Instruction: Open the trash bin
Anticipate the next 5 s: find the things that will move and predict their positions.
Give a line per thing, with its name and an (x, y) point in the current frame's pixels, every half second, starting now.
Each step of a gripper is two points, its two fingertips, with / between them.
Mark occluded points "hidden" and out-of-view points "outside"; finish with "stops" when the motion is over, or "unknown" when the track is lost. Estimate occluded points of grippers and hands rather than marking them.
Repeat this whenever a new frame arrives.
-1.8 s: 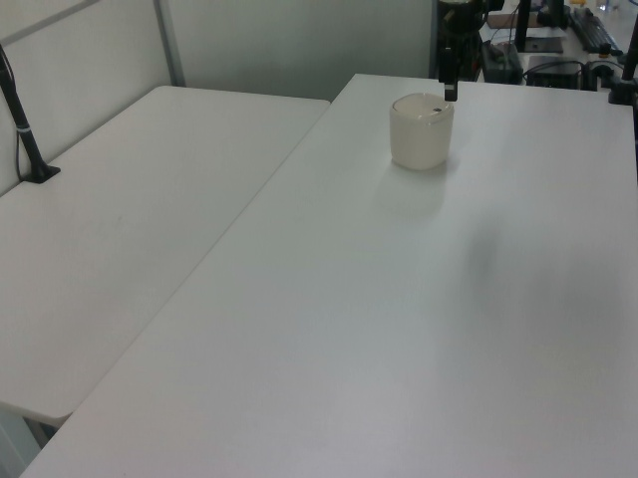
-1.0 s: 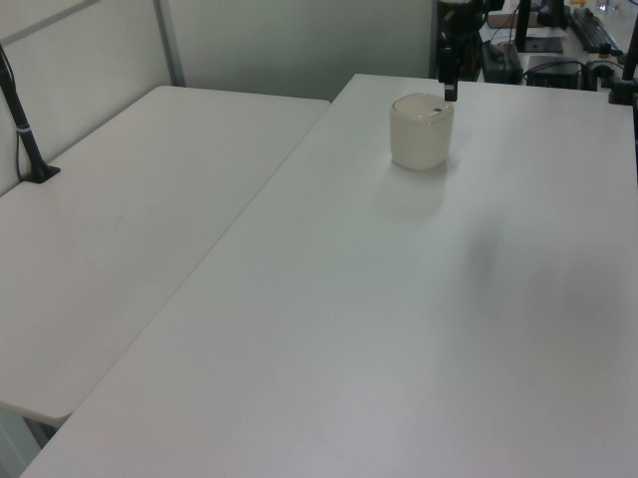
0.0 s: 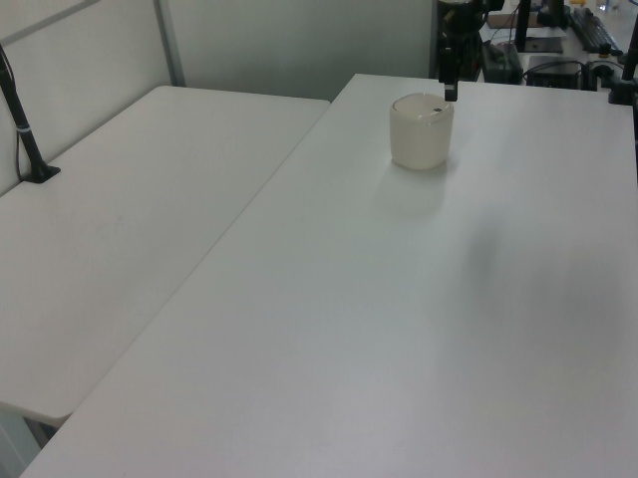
gripper: (465, 79)/(452, 100) (466, 78)/(452, 100) (466, 77)/(452, 99) (467, 75)/(452, 97) (466, 75)/(452, 97) (474, 93)/(463, 117) (475, 91)/(463, 114) (475, 88)/(463, 112) (475, 87)/(463, 111) (476, 87)/(464, 111) (479, 91)/(468, 115)

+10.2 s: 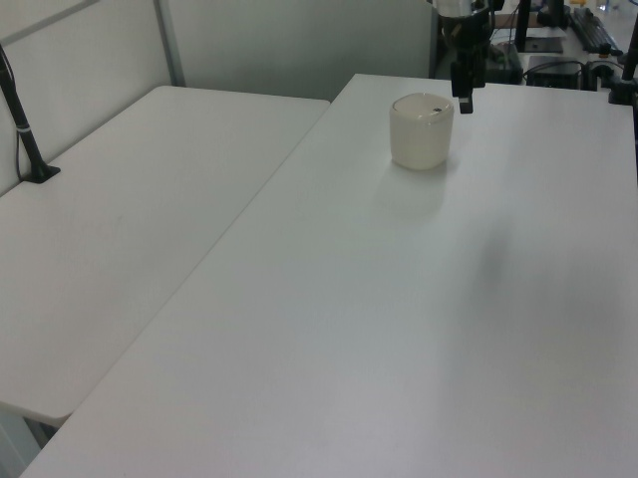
gripper: (479, 89)/(467, 113) (479, 94)/(468, 118) (480, 95)/(469, 120) (480, 95)/(469, 119) (479, 94)/(468, 118) (483, 108)/(474, 133) stops

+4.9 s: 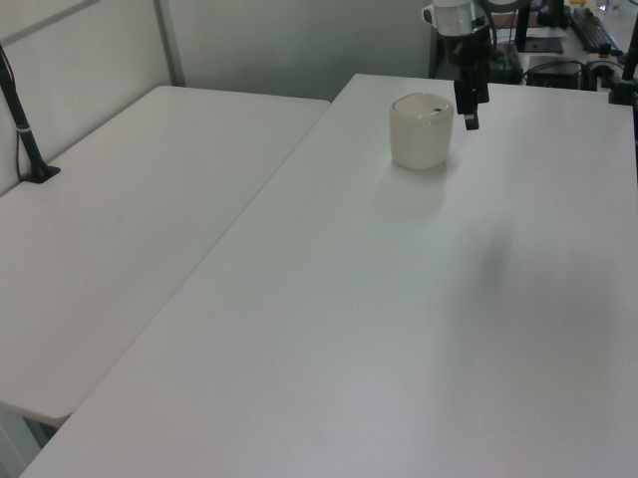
gripper: (483, 104)/(473, 129) (488, 122)/(481, 149) (486, 113)/(478, 139) (480, 97)/(470, 123) (467, 71)/(455, 94) (466, 68)/(452, 89) (467, 66)/(453, 86) (468, 64)/(453, 83) (470, 59)/(455, 78) stops

